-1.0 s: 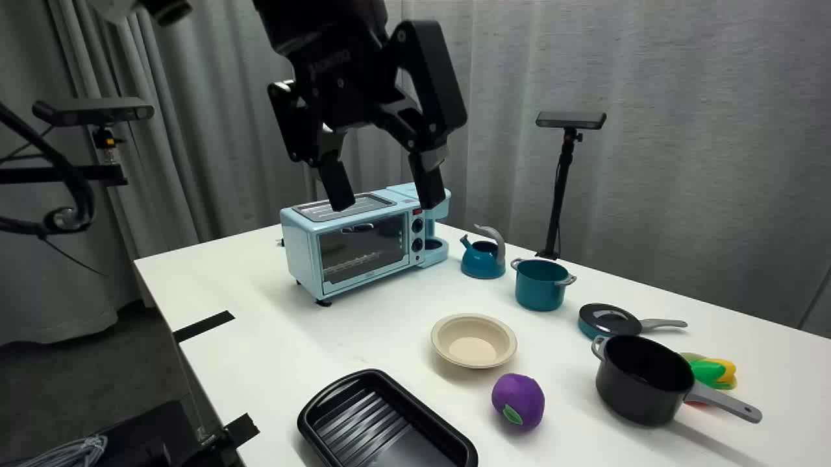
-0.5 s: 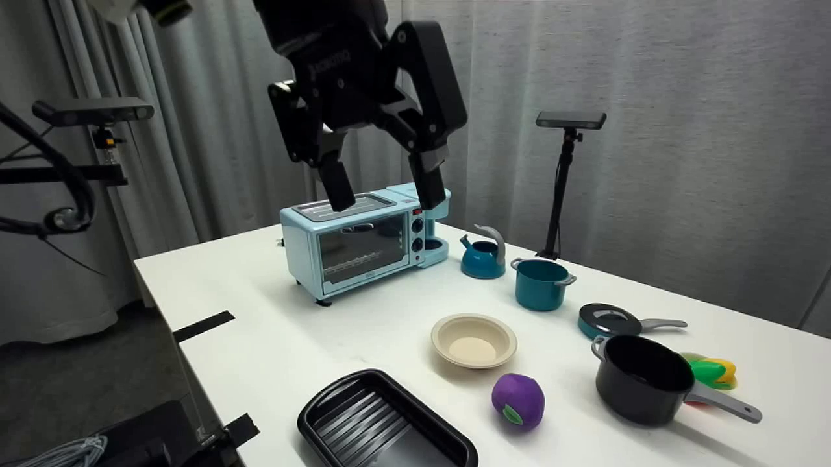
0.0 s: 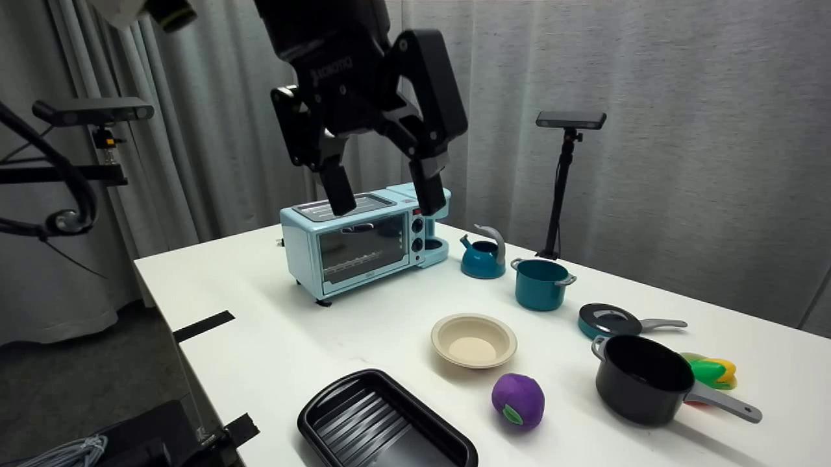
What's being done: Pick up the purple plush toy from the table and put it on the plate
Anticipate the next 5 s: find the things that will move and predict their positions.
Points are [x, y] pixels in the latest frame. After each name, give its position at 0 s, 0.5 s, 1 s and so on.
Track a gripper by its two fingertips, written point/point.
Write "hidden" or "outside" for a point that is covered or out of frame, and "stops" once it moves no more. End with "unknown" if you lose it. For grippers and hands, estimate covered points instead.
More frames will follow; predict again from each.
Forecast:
purple plush toy: [518, 402] [518, 402] [518, 402] [518, 402] [518, 402] [515, 403] [532, 365] [558, 306] [504, 254] [468, 268] [463, 284]
robot gripper: [344, 213]/[432, 211] [401, 261]/[481, 276] [458, 310]/[529, 340] [485, 330]/[544, 365] [487, 357]/[541, 391] [490, 389]/[533, 418] [512, 363]/[546, 385] [541, 307]/[572, 324] [491, 259]/[514, 270] [455, 269]/[476, 282] [450, 285]/[472, 298]

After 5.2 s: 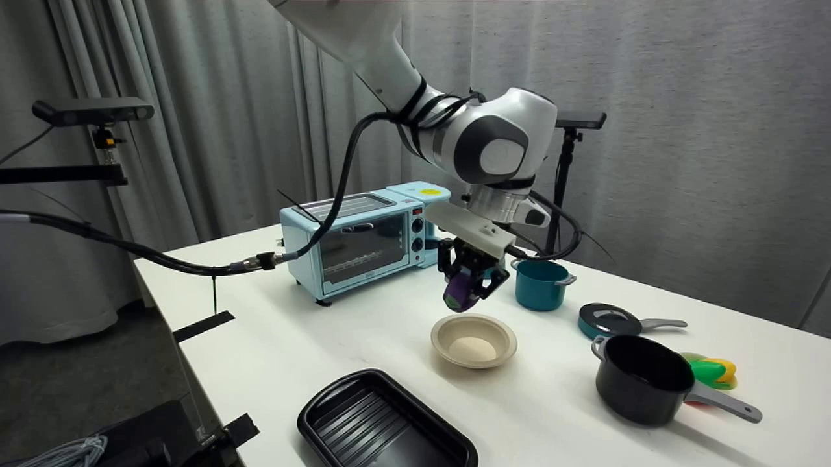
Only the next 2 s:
purple plush toy: [462, 291] [458, 299] [460, 309] [471, 322] [481, 336]
robot gripper: [449, 292]/[471, 305] [442, 297]/[471, 314] [437, 299]/[472, 319] stops

